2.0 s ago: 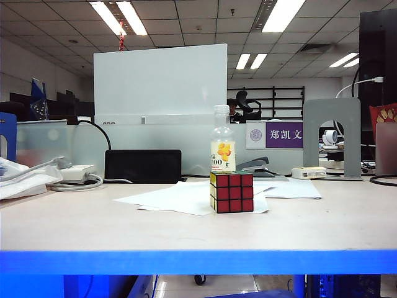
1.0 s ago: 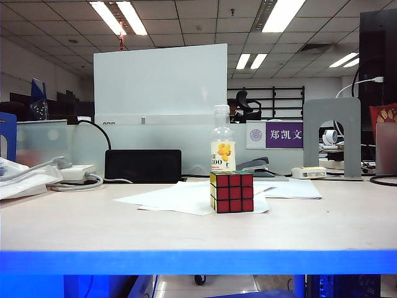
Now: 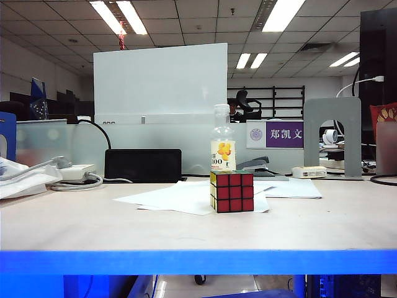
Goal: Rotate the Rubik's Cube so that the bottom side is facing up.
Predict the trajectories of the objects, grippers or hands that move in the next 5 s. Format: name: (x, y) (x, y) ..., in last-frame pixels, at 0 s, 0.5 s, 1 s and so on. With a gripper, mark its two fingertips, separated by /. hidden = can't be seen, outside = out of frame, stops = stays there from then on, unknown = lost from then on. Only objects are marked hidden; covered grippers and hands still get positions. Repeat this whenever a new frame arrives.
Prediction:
Rubik's Cube: (231, 192) (231, 192) (231, 192) (231, 192) (232, 192) (237, 192) (258, 193) (263, 190) (283, 150) hidden hidden
robot's left gripper: outside (53, 28)/(67, 12) (170, 44)/(177, 28) (186, 131)/(200, 122) (211, 153)/(226, 154) (221, 175)/(234, 176) (261, 192)/(274, 202) (270, 186)/(282, 192) (292, 150)/(305, 134) (302, 8)/outside outside

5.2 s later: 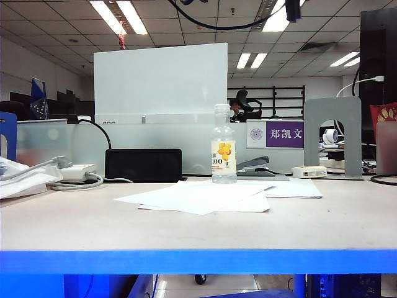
Rubik's Cube: hidden hidden hidden hidden hidden hidden (360, 17) (317, 62) (312, 86) (309, 113) (310, 135)
robot's right gripper: outside outside outside outside outside outside outside/(340, 23) (271, 70)/(299, 92) (274, 96)/(303, 110) (279, 137)/(310, 150) (272, 152)/(302, 164)

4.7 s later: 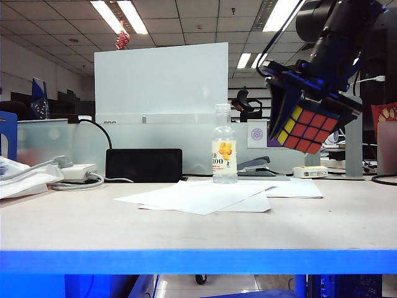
Rubik's Cube: (308, 126) (312, 144) (294, 149) (274, 163) (271, 176) (269, 185) (263, 190) stops
robot's right gripper: (271, 137)/(301, 150) (279, 163)/(311, 174) (265, 168)/(295, 176) (241, 183)/(273, 191) (240, 194)/(272, 202) (242, 202)/(274, 209) (230, 197)/(273, 206) (215, 49)/(234, 57) outside outside outside

